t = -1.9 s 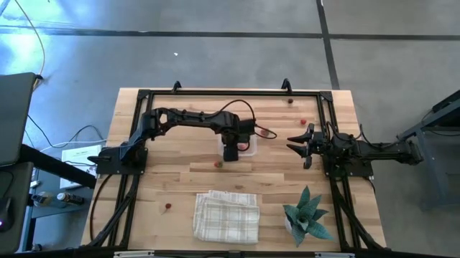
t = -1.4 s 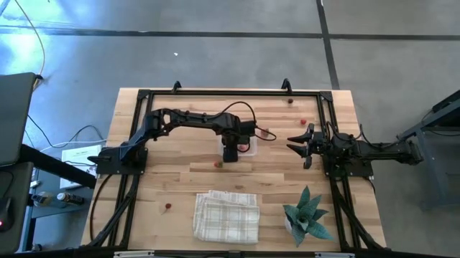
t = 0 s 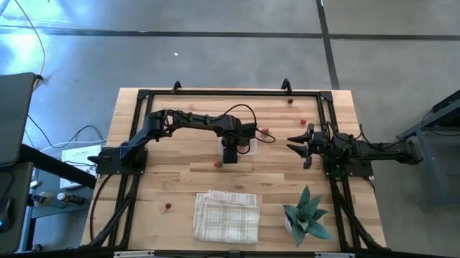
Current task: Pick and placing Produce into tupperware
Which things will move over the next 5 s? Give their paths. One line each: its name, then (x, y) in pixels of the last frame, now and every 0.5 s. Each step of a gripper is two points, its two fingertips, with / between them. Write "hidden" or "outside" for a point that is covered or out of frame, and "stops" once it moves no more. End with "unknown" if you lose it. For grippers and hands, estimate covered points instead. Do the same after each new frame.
robot's left gripper: (230, 145)/(230, 151) (228, 145)/(228, 151) (230, 143)/(230, 151) (225, 143)/(226, 151) (229, 134)/(230, 143) (222, 152)/(224, 161) (195, 179)/(196, 188) (175, 183)/(178, 192) (164, 190)/(170, 195) (162, 198)/(167, 203) (164, 201)/(169, 207)

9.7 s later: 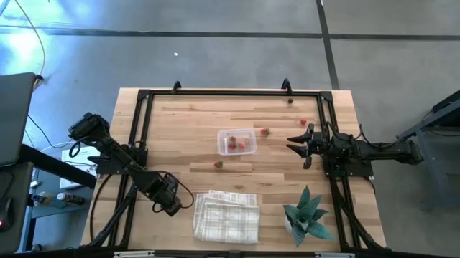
robot's left gripper: (162, 197)/(167, 202) (158, 198)/(164, 202) (158, 200)/(164, 204) (157, 203)/(163, 207) (158, 202)/(164, 205) (159, 200)/(166, 204) (161, 200)/(164, 202) (162, 199)/(165, 202) (177, 195)/(180, 197) (217, 164)/(219, 167) (230, 137)/(230, 140)

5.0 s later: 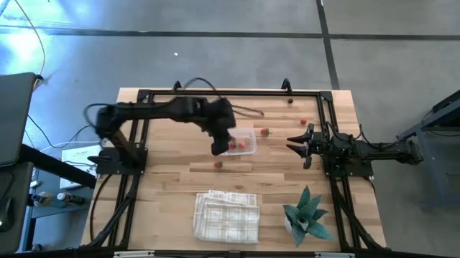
robot's left gripper: (230, 137)/(230, 140) (228, 141)/(228, 144) (228, 139)/(228, 142) (227, 140)/(228, 143) (226, 141)/(227, 145) (228, 143)/(228, 146) (226, 140)/(227, 145) (228, 138)/(229, 142) (218, 155)/(219, 160) (203, 183)/(203, 189) (207, 175)/(207, 180)

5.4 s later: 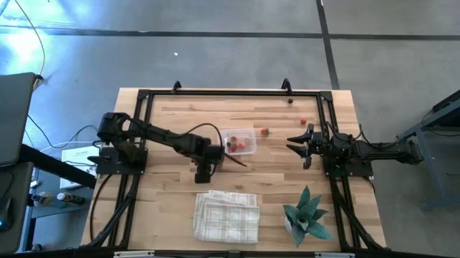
robot's left gripper: (208, 163)/(208, 168) (213, 163)/(212, 167) (212, 164)/(211, 169) (214, 159)/(213, 167) (215, 162)/(214, 170) (218, 164)/(218, 173) (221, 166)/(223, 173) (220, 166)/(222, 174) (219, 161)/(222, 169) stops

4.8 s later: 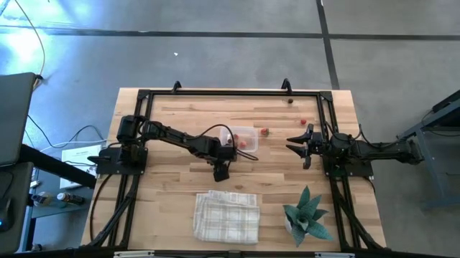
robot's left gripper: (220, 160)/(222, 169) (220, 161)/(223, 169) (220, 162)/(223, 169) (218, 166)/(220, 171) (220, 163)/(222, 168) (241, 131)/(244, 137) (239, 128)/(241, 134) (240, 136)/(242, 142) stops

